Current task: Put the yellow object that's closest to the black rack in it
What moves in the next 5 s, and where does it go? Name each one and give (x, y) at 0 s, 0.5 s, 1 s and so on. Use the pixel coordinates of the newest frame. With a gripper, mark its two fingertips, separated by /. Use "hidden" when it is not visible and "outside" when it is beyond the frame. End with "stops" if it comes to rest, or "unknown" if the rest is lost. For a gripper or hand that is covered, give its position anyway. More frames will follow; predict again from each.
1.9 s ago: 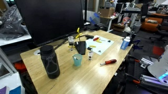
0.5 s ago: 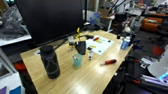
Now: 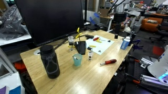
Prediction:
gripper: (116, 35)/(116, 38) (105, 37)/(102, 40) (102, 38)/(98, 41) (101, 37)/(97, 40) (98, 39)/(95, 42) (95, 41)/(92, 44) (94, 42)/(90, 46) (94, 44)/(90, 47) (94, 44)/(91, 48) (93, 45)/(91, 48) (93, 46)/(91, 48)

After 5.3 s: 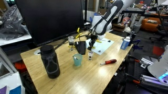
small yellow T-handle hex key: (92, 49) (93, 47) (95, 46) (94, 42) (91, 38) (88, 37) (87, 37) hidden hidden hidden hidden
gripper: (92, 47)/(91, 48) (92, 46)/(92, 47) (96, 44)/(95, 45) (93, 39)/(93, 40) (91, 32)/(91, 33) (88, 34)/(87, 35) (87, 35)/(87, 36) (84, 29)/(84, 31) (82, 32)/(82, 33) (79, 33)/(79, 35) (79, 35)/(80, 36)

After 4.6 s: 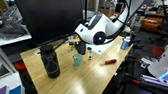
gripper: (79, 33)/(79, 35) (79, 35)/(80, 37) (80, 36)/(80, 38) stops

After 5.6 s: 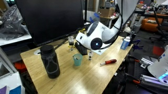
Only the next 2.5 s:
gripper: (80, 38)/(81, 43) (80, 38)/(82, 46) (79, 39)/(81, 47) (78, 39)/(80, 47) (78, 37)/(79, 46) (80, 23)/(80, 34)

